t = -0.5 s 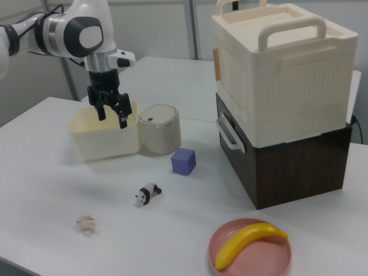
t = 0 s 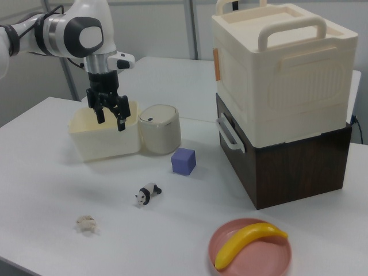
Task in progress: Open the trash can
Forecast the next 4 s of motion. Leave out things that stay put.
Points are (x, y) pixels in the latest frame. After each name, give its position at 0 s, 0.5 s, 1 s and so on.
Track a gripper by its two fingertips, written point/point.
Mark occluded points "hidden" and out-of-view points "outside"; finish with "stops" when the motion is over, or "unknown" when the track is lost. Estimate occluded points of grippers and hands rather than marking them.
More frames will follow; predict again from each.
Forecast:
gripper: (123, 130)/(104, 124) (122, 132)/(106, 126) (120, 130)/(120, 130) (142, 119)/(142, 119) (157, 116)/(156, 116) (162, 119)/(162, 119) (162, 107)/(161, 107) (149, 116)/(139, 112) (145, 123)/(121, 118)

